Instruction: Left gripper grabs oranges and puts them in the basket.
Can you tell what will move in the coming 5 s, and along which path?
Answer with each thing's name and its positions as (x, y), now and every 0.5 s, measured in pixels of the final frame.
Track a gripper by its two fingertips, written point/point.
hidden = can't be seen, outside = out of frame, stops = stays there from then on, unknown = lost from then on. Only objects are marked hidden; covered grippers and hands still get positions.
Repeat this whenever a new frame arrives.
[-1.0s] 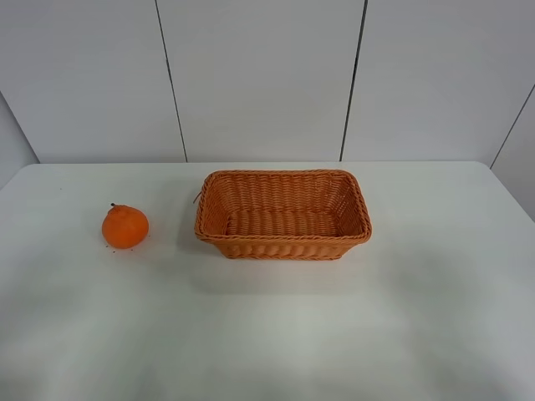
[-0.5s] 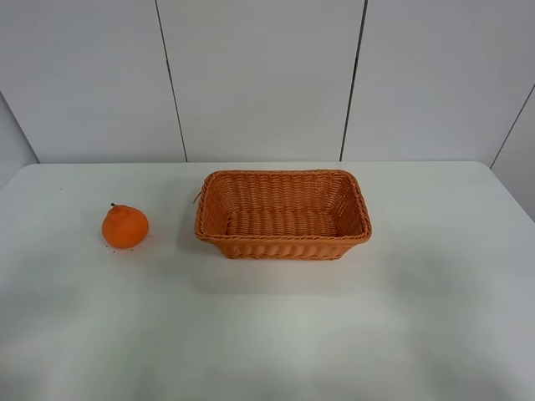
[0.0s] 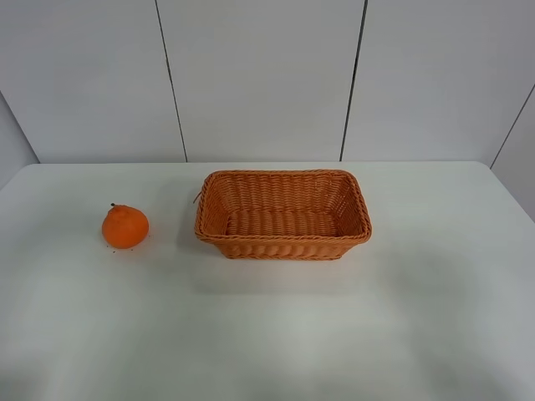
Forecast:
orange with stem: (125, 226) (125, 226) (125, 226) (125, 226) (125, 226) (124, 221) (123, 217) (121, 212) (135, 156) (210, 156) (250, 177)
black left gripper: outside (52, 143)/(99, 139) (65, 157)/(110, 154) (88, 182)/(130, 180) (111, 206)/(149, 207) (110, 205)/(139, 208) (110, 203)/(130, 208) (109, 201)/(120, 209) (121, 146)/(135, 154) (197, 147)/(209, 155) (232, 156)/(250, 166)

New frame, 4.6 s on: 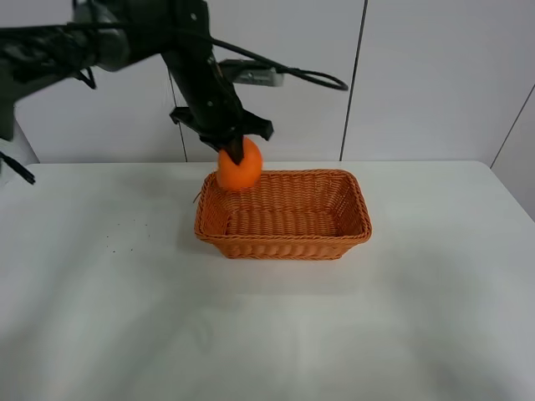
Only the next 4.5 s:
orange with stem: (239, 164) (254, 183) (270, 202) (282, 217) stops
black left gripper: (227, 155)/(238, 164) (235, 157)/(255, 167) (243, 159)/(272, 171) (232, 158)/(270, 169) (149, 139)/(187, 145) (84, 134)/(122, 134) (64, 143)/(108, 142) (27, 149)/(77, 149) outside outside

